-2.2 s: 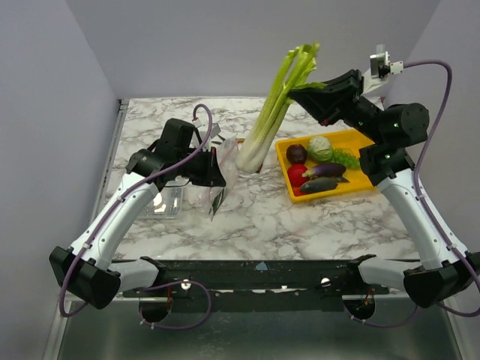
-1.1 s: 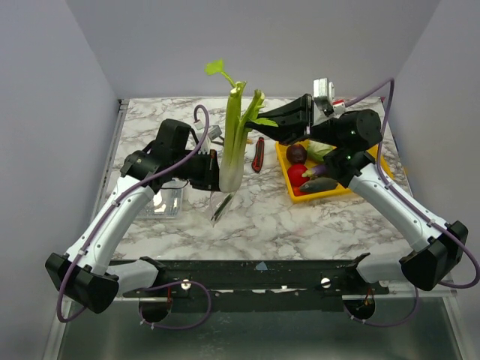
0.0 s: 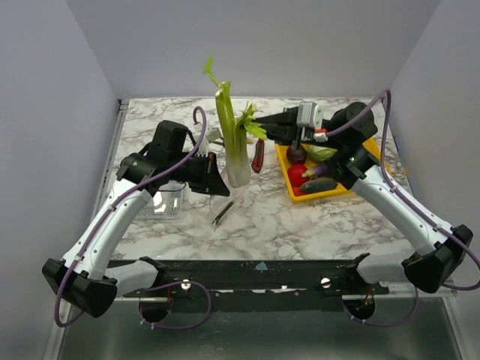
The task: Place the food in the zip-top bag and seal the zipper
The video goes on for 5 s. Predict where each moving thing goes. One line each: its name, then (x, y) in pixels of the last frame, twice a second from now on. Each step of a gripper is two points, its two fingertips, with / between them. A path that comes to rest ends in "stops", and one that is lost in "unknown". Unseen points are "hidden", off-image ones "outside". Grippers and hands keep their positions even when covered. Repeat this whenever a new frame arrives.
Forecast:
clear zip-top bag: (225, 192) (229, 197) (228, 197) (226, 194) (225, 193) (224, 192) (223, 191) (214, 168) (212, 175) (211, 169) (204, 173)
celery bunch: (236, 132) (234, 164) (228, 180) (224, 181) (223, 179) (222, 178) (222, 176) (214, 163) (216, 184) (214, 179) (205, 187)
robot's left gripper: (230, 192)/(230, 192) (231, 188)/(232, 188) (227, 181)/(227, 181) (222, 177)/(223, 177) (222, 178)/(222, 178) (222, 178)/(222, 178) (222, 177)/(222, 177) (208, 159)/(209, 159) (207, 175)/(207, 175) (208, 170)/(208, 170) (201, 155)/(202, 155)
robot's right gripper: (241, 122)/(241, 122) (235, 158)/(235, 153) (231, 174)/(241, 154) (236, 146)/(253, 143) (221, 140)/(229, 136) (215, 145)/(221, 141) (207, 145)/(207, 145) (207, 116)/(207, 116) (206, 134)/(206, 134) (211, 130)/(211, 130) (207, 130)/(208, 130)

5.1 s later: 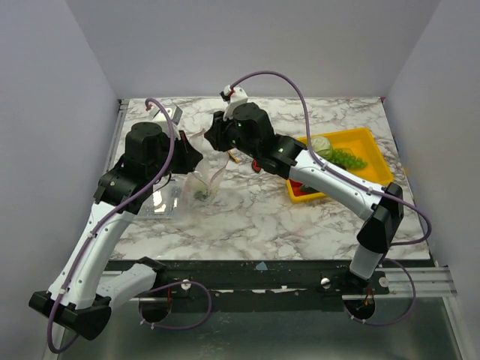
clear zip-top bag: (203, 174) (207, 171) (210, 174) (213, 175) (215, 177) stops
celery bunch: (203, 190) (206, 189) (209, 193) stops
purple eggplant: hidden hidden (325, 171) (325, 171) (325, 171) (325, 169) (300, 171) (272, 174) (243, 177) (228, 167) (231, 174)
robot's left gripper: (201, 154)/(201, 154) (210, 162)/(210, 162) (212, 166)/(212, 166) (217, 169)/(217, 169) (220, 171)/(220, 171) stops
robot's right gripper: (206, 134)/(211, 133) (221, 141)/(248, 136) (294, 141)/(322, 147) (330, 155)/(346, 171) (315, 158)/(327, 173) (317, 167)/(320, 175) (312, 155)/(316, 161) (249, 183)/(254, 182) (246, 188)/(250, 189) (229, 169)/(234, 177) (230, 155)/(237, 166)

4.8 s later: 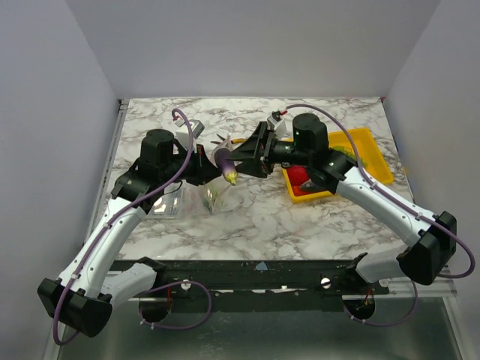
purple eggplant: (227, 165) (236, 184) (219, 187) (220, 184) (220, 181) stops
robot's right gripper: (226, 158)/(234, 169) (232, 158)/(240, 168) (225, 195)/(241, 191) (265, 177)/(284, 177) (303, 177)/(324, 184) (297, 189)/(318, 185) (299, 187)/(315, 181) (307, 187)/(318, 182) (305, 184)/(318, 178) (303, 180)/(317, 172) (309, 172)/(310, 172)

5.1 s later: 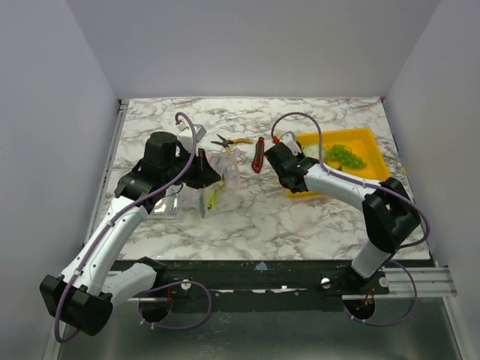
grey fish: (319, 175) (291, 168) (263, 161) (251, 160) (228, 184) (223, 165) (223, 162) (221, 163) hidden hidden hidden
robot's left gripper: (220, 176)/(220, 176) (220, 176)/(220, 176) (220, 176)/(220, 176) (219, 175)/(219, 175) (218, 175)/(218, 175) (217, 172)/(217, 172) (215, 172)/(215, 172) (213, 168)/(213, 168) (214, 168)/(214, 168) stops
robot's right gripper: (310, 170)/(311, 169) (316, 148)/(317, 148) (281, 149)/(281, 148) (272, 151)/(272, 151) (228, 179)/(229, 178) (225, 164)/(225, 164) (222, 163)/(223, 163) (221, 165)/(222, 165) (213, 164)/(228, 163) (229, 160)/(242, 159) (296, 146)/(312, 150)

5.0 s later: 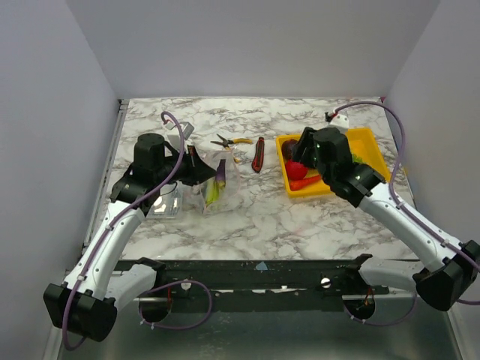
green grape bunch: (346, 157) (346, 157) (346, 157) (346, 157) (345, 157) (352, 153) (303, 148) (253, 154) (227, 166) (221, 173) (221, 184)
robot's right gripper: (295, 146)/(310, 150) (343, 150)/(360, 167) (348, 147)/(357, 168) (348, 147)/(351, 169) (348, 159)/(349, 166) (361, 157)/(361, 157) (320, 137)/(321, 137) (257, 154)/(257, 154) (219, 170)/(219, 169) (222, 169)/(229, 165) (218, 169)/(237, 160)

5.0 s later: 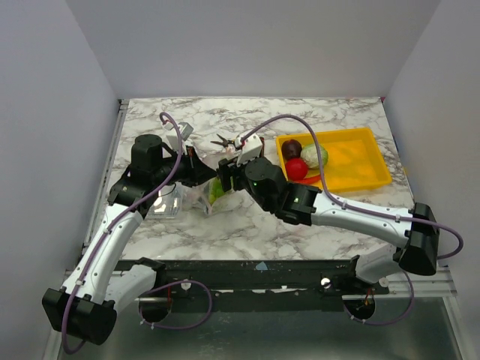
red tomato: (296, 169) (296, 169) (296, 169) (296, 169) (295, 169) (297, 170) (301, 160) (276, 159) (232, 174) (229, 179) (229, 185)
robot's right gripper: (218, 168)/(238, 159) (234, 162)/(253, 156) (280, 157)/(299, 160) (296, 161)/(315, 175) (292, 159)/(307, 175) (292, 164)/(305, 177) (298, 152)/(311, 164) (263, 156)/(277, 158) (223, 178)/(238, 164) (221, 181)/(239, 170) (219, 177)/(241, 166)

